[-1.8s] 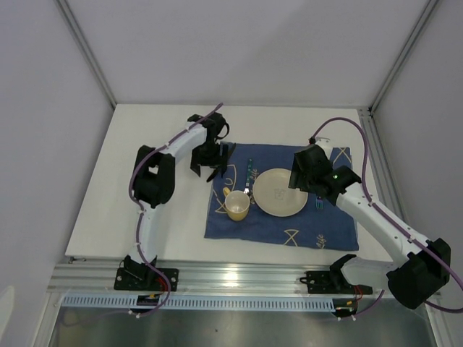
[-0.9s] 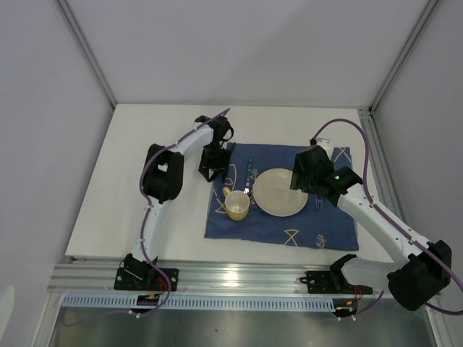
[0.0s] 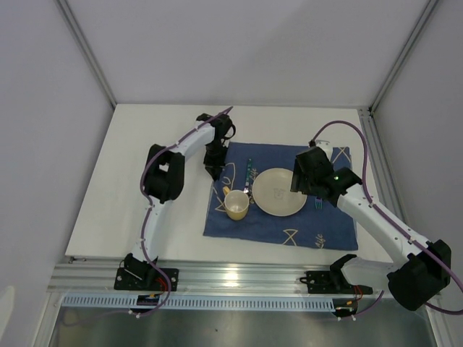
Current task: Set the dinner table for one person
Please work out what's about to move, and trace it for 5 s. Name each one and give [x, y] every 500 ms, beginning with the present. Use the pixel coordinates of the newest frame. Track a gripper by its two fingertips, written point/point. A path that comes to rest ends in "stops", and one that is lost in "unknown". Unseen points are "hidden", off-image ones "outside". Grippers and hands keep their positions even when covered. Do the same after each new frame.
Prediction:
blue patterned placemat: [281, 195] [273, 191] [273, 191] [273, 191] [273, 191] [271, 190] [267, 187] [262, 184] [259, 183] stops
cream plate: [279, 192] [271, 188] [270, 187] [270, 187] [270, 187] [268, 187] [263, 184] [258, 182] [255, 181] stops
yellow mug: [236, 204] [227, 198] [226, 197] [226, 197] [226, 197] [225, 198] [222, 198] [218, 196] stops
black knife: [220, 163] [213, 157] [213, 159] [213, 159] [214, 159] [212, 159] [208, 158] [203, 157] [200, 159] stops
green-handled spoon: [247, 179] [240, 174] [239, 173] [239, 173] [239, 173] [237, 173] [232, 173] [228, 170] stops
teal fork: [318, 187] [310, 182] [310, 181] [310, 181] [310, 181] [308, 180] [302, 176] [297, 173] [293, 171] stops
robot's left gripper: [215, 178]/[217, 178] [209, 167]/[212, 167] [201, 172]/[214, 174] [210, 163]/[221, 164] [210, 168]/[219, 168] [215, 170]/[215, 170] [207, 164]/[207, 164] [202, 160]/[202, 160] [199, 166]/[199, 166] stops
robot's right gripper: [297, 185]/[315, 188] [296, 187]/[314, 189] [293, 188]/[311, 190] [295, 192]/[314, 194] [298, 194]/[317, 196] [301, 195]/[320, 197] [303, 197]/[321, 200] [302, 199]/[321, 202] [276, 189]/[293, 192] [272, 193]/[284, 195] [281, 204]/[281, 204]

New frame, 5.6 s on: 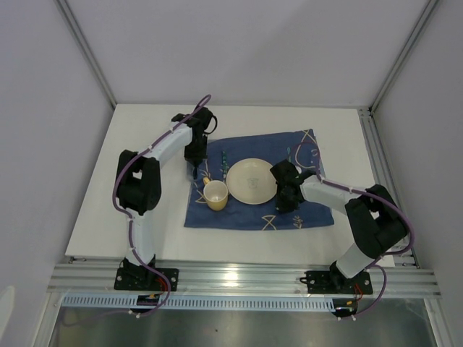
blue patterned placemat: [258, 182] [257, 183] [257, 184] [255, 185] [251, 185] stops
yellow mug: [216, 194] [215, 195] [214, 196] [213, 199] [211, 201] stops
black knife: [196, 160] [195, 163] [194, 167] [192, 172] [187, 177] [185, 179] [185, 179] [186, 178] stops
green-handled spoon: [224, 170] [224, 171] [223, 171] [220, 173] [215, 175] [213, 176] [213, 176] [215, 176] stops
teal fork: [291, 170] [290, 171] [289, 171] [285, 171] [280, 169] [279, 168] [279, 168] [281, 171] [283, 173] stops
robot's left gripper: [197, 165]/[197, 165] [196, 168]/[196, 168] [195, 173]/[195, 173] [194, 181]/[194, 181] [183, 182]/[186, 182] [166, 183]/[189, 184] [161, 173]/[186, 171] [157, 171]/[183, 168] [158, 171]/[184, 168] [158, 176]/[184, 173] [157, 178]/[183, 175]
robot's right gripper: [281, 212]/[281, 212] [294, 238]/[294, 238] [298, 230]/[298, 230] [298, 215]/[298, 215] [299, 216]/[299, 216] [299, 217]/[299, 217] [299, 218]/[299, 218] [308, 238]/[308, 238] [307, 210]/[322, 215] [299, 219]/[316, 224] [298, 224]/[298, 225]

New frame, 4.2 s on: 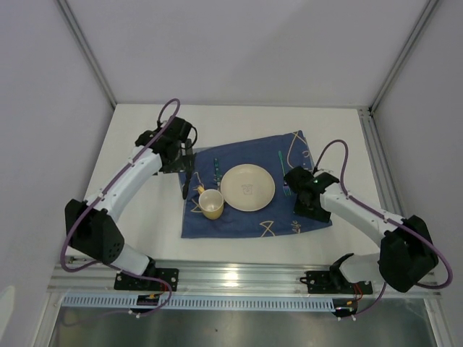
blue patterned placemat: [252, 188] [252, 188] [252, 188] [261, 193] [271, 199] [273, 200] [273, 200] [271, 199] stops
cream plate: [247, 187] [247, 187] [247, 187] [257, 192] [267, 198] [269, 199] [269, 199] [267, 198] stops
yellow mug: [211, 203] [211, 203] [211, 203] [220, 208] [229, 212] stops
black knife: [189, 176] [189, 176] [189, 176] [198, 179] [207, 181] [210, 182] [210, 182] [205, 184] [202, 186] stops
green-handled spoon: [218, 177] [218, 177] [218, 177] [227, 180] [237, 184] [239, 185] [239, 185] [236, 186] stops
teal fork: [284, 173] [284, 173] [284, 173] hidden hidden hidden hidden hidden [300, 180] stops
robot's left gripper: [158, 173]/[185, 170] [157, 177]/[184, 174] [156, 179]/[183, 176] [158, 181]/[184, 178] [158, 180]/[185, 177] [149, 183]/[176, 179] [137, 192]/[163, 184] stops
robot's right gripper: [304, 214]/[322, 219] [296, 224]/[310, 228] [299, 225]/[299, 225] [321, 231]/[321, 231] [317, 216]/[331, 223] [268, 178]/[277, 179] [228, 162]/[235, 162] [203, 178]/[210, 177] [201, 179]/[207, 178] [203, 174]/[209, 173] [202, 176]/[207, 175]

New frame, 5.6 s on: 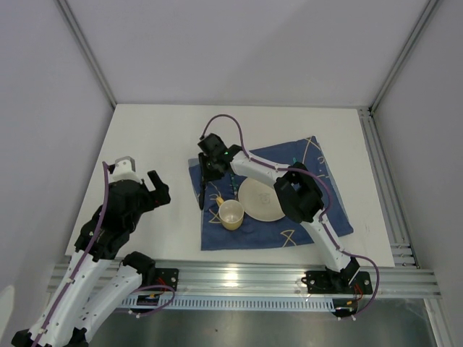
robot's right gripper: [202, 181]/[207, 180] [202, 183]/[206, 183] [203, 185]/[207, 185] [200, 189]/[205, 189] [199, 191]/[204, 190] [201, 190]/[205, 190] [198, 187]/[202, 186] [199, 183]/[201, 183] stops

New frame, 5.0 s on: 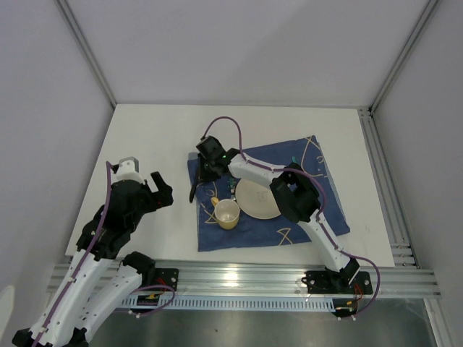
robot's right gripper: [199, 181]/[203, 181] [197, 180]/[204, 180] [188, 172]/[195, 171] [196, 182]/[202, 180] [198, 182]/[200, 181] [200, 183]/[203, 182] [196, 180]/[198, 180] [195, 177]/[195, 177] [194, 173]/[201, 172] [196, 176]/[203, 175] [197, 175]/[201, 175]

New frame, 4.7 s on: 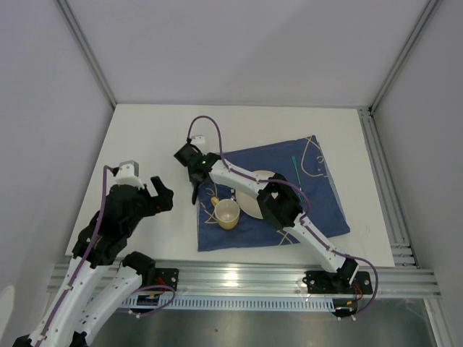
robot's right gripper: [197, 176]/[202, 175] [197, 175]/[201, 175] [197, 175]/[201, 175] [196, 172]/[196, 172] [194, 171]/[194, 171] [191, 173]/[198, 172] [193, 174]/[195, 174] [193, 172]/[193, 172] [192, 172]/[192, 172] [192, 172]/[192, 172] [190, 167]/[190, 167]

